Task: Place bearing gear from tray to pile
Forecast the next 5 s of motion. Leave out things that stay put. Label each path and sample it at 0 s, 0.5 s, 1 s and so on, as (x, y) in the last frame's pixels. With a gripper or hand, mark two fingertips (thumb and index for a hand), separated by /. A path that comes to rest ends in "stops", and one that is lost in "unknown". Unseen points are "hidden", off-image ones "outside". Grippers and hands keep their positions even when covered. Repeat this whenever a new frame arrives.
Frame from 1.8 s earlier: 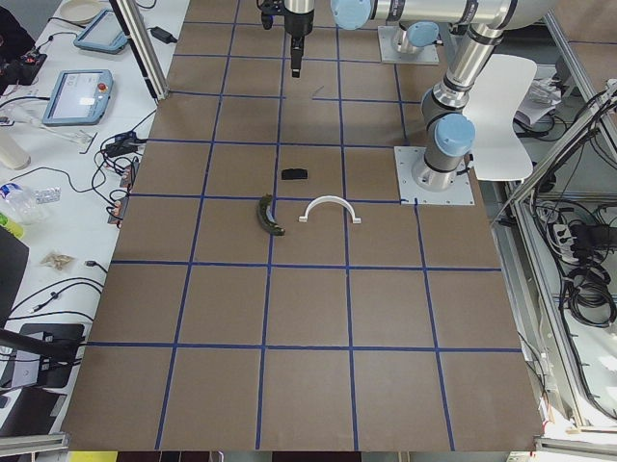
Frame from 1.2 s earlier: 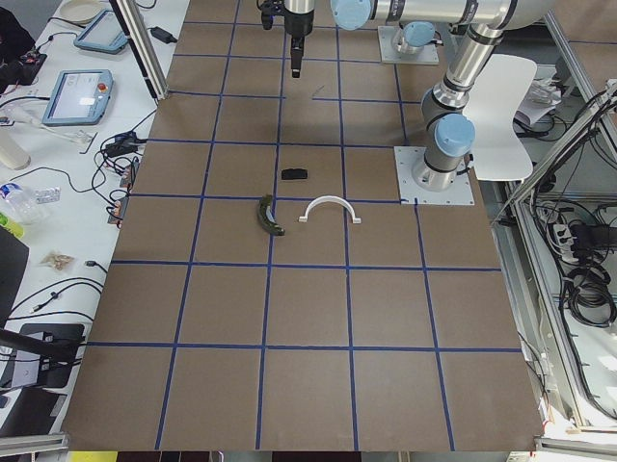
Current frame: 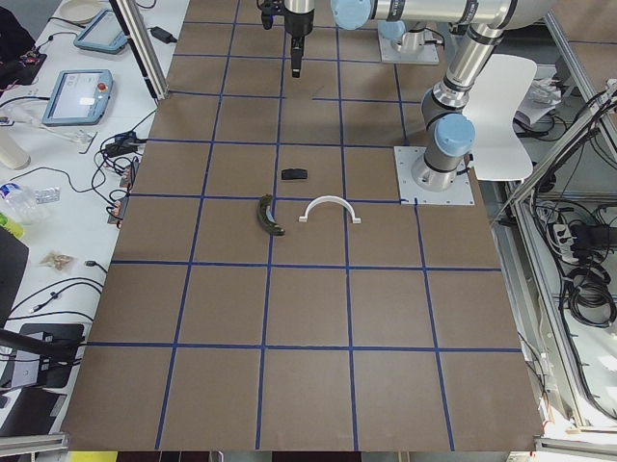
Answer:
robot's right gripper: outside outside outside outside outside outside outside outside outside (272, 11)/(272, 8) (270, 42)/(270, 39)

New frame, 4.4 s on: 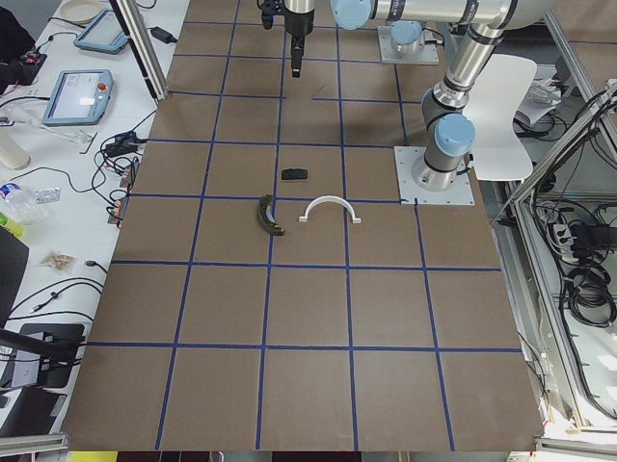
small black bearing gear: hidden (267, 34) (276, 62) (284, 88) (284, 98) stops
robot's left gripper: (296, 78)/(298, 59) (296, 78)/(298, 59) (296, 78)/(298, 59) (296, 78)/(297, 59) (296, 78)/(297, 59) (294, 84)/(294, 64) (287, 88)/(287, 69) (282, 100)/(282, 83) (279, 104)/(279, 87) (281, 106)/(282, 91) (283, 107)/(283, 95)
robot's right gripper: (274, 5)/(274, 2) (269, 36)/(269, 33) (278, 69)/(278, 66) (287, 92)/(287, 89) (288, 100)/(288, 95) (280, 83)/(278, 71) (269, 39)/(271, 28) outside outside outside outside

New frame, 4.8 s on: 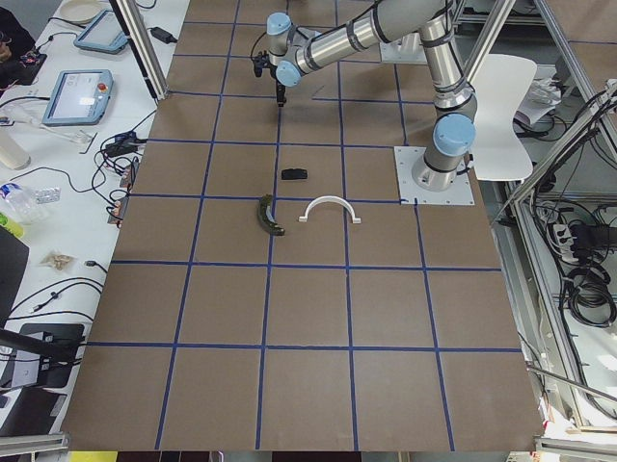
small black bearing gear: (283, 99) (283, 100) (283, 101) (281, 101) (276, 104) (281, 138) (286, 173) (290, 186) (293, 189) stops
hand on the left: outside outside outside outside outside outside outside outside outside (531, 193)/(524, 190) (523, 177)/(513, 178)
hand on the right: outside outside outside outside outside outside (567, 366)/(552, 374) (554, 346)/(543, 355) (536, 315)/(528, 325) (517, 285)/(514, 296) (536, 236)/(532, 245)
robot's left gripper: (281, 107)/(282, 93) (284, 106)/(285, 95) (284, 107)/(285, 97) (283, 103)/(283, 99) (275, 103)/(275, 100) (268, 130)/(269, 126) (282, 174)/(284, 169) (293, 188)/(294, 183) (297, 191)/(298, 186) (292, 194)/(297, 174) (281, 176)/(286, 155)
robot's right gripper: outside outside outside outside outside outside outside outside (277, 11)/(278, 8) (271, 46)/(274, 43) (278, 84)/(280, 81)

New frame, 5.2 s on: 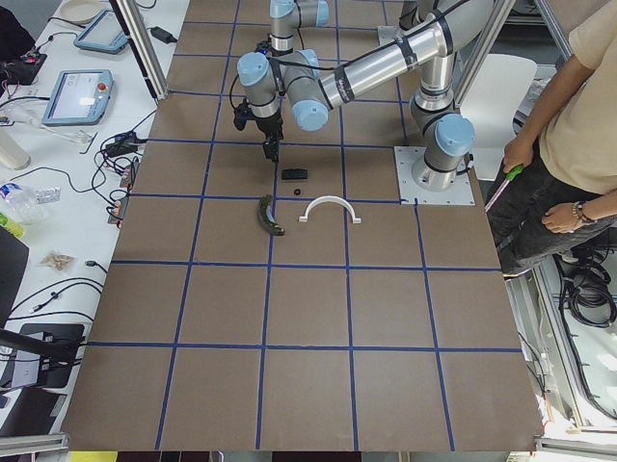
small black bearing gear: hidden hidden (286, 107) (286, 107) (286, 107) (286, 107) (287, 108) (287, 109) (285, 109) (280, 107) (280, 125)
hand on the left: (520, 168)/(507, 172) (524, 190)/(513, 193) (527, 209)/(518, 211) (519, 191)/(510, 195) (515, 184)/(506, 190) (518, 190)/(509, 199) (515, 192)/(507, 201) (507, 188)/(499, 197) (500, 186)/(494, 195) stops
hand on the right: (547, 213)/(542, 221) (554, 205)/(551, 213) (560, 197)/(559, 205) (553, 180)/(555, 187) (542, 179)/(545, 187) (525, 200)/(526, 212) (513, 206)/(513, 219) (507, 195)/(506, 208) (502, 186)/(501, 198) (502, 183)/(501, 193) (500, 181)/(500, 192)
robot's left gripper: (277, 161)/(281, 141) (274, 141)/(278, 121) (274, 116)/(278, 97) (284, 85)/(287, 66) (281, 90)/(282, 73) (282, 103)/(283, 87) (287, 111)/(288, 97) (289, 115)/(289, 101) (287, 111)/(287, 108) (280, 107)/(280, 103) (277, 122)/(277, 118)
robot's right gripper: (283, 97)/(285, 94) (287, 106)/(289, 102) (278, 90)/(284, 78) (276, 48)/(280, 36) (285, 14)/(288, 3) outside stops

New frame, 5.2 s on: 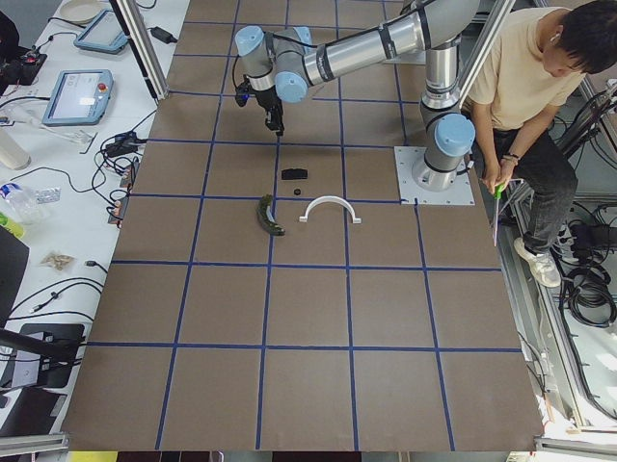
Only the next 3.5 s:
small black bearing gear: (280, 133) (291, 158) (301, 181) (306, 183) (311, 185) stops
robot's left gripper: (281, 136)/(282, 131) (292, 174)/(294, 169) (303, 185)/(304, 180) (307, 192)/(308, 186) (311, 190)/(311, 185) (314, 189)/(314, 183) (304, 182)/(306, 162) (287, 126)/(291, 106)

